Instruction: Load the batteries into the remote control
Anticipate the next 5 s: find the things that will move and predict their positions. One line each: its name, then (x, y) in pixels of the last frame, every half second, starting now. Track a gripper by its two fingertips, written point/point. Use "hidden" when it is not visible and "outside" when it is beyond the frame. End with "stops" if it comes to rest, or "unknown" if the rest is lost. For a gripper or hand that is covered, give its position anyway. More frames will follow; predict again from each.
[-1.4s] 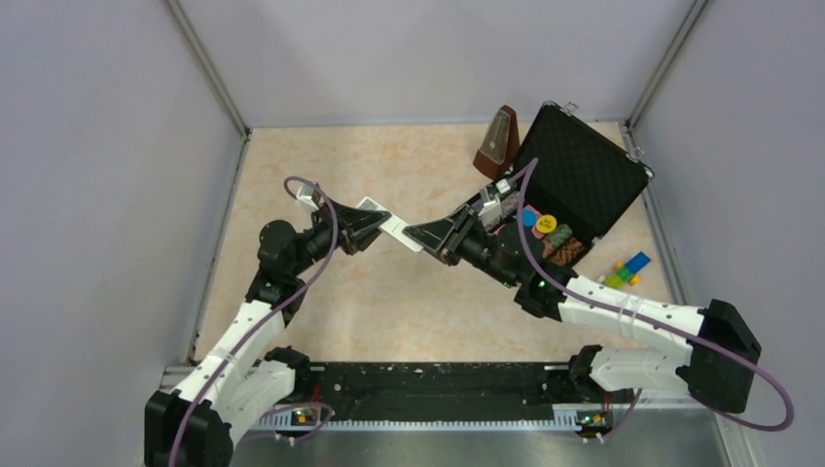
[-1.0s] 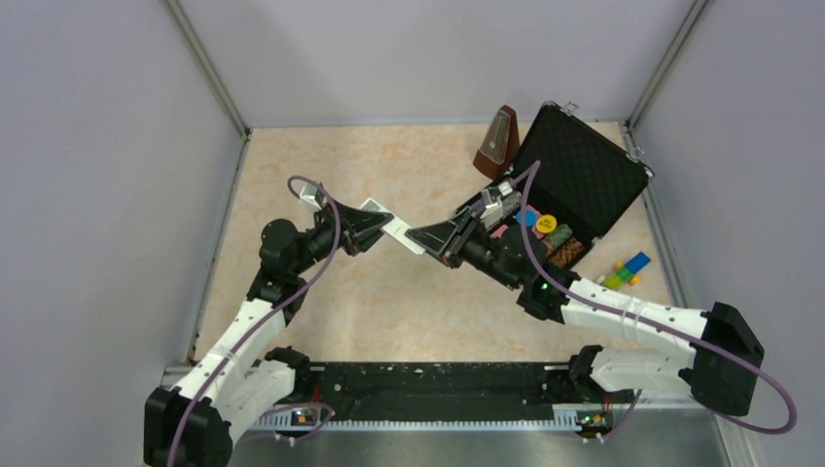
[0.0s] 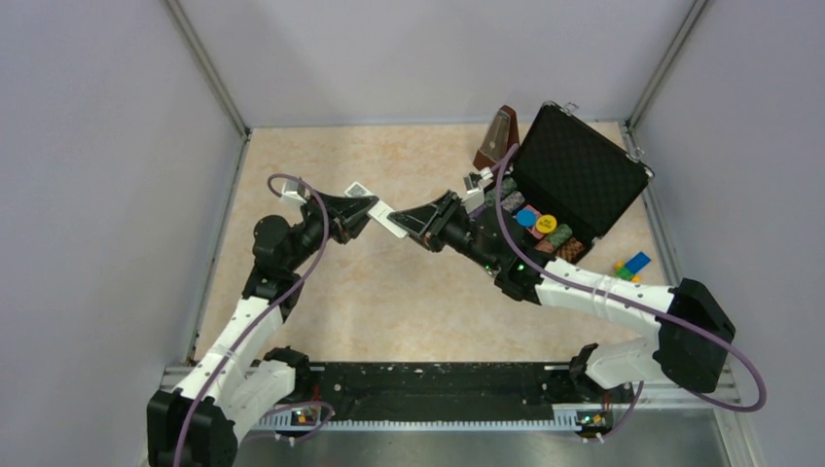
white remote control: (376, 210) (380, 218) (385, 231) (389, 239) (392, 240) (415, 254) (439, 269) stops
robot's left gripper: (381, 204)/(379, 199) (378, 206)/(378, 201) (386, 219)/(388, 217) (395, 228)/(396, 228) (398, 230)/(399, 230) (348, 236)/(375, 224) (301, 251)/(334, 233) (301, 251)/(334, 234) (299, 251)/(333, 234) (292, 253)/(327, 235) (283, 269)/(318, 253)
robot's right gripper: (389, 217)/(392, 220) (384, 220)/(387, 226) (397, 228)/(410, 242) (393, 256)/(407, 247) (390, 261)/(391, 260) (416, 270)/(420, 269) (443, 280)/(448, 279) (454, 278)/(459, 276) (441, 284)/(454, 278) (427, 278)/(441, 273) (457, 274)/(499, 267)

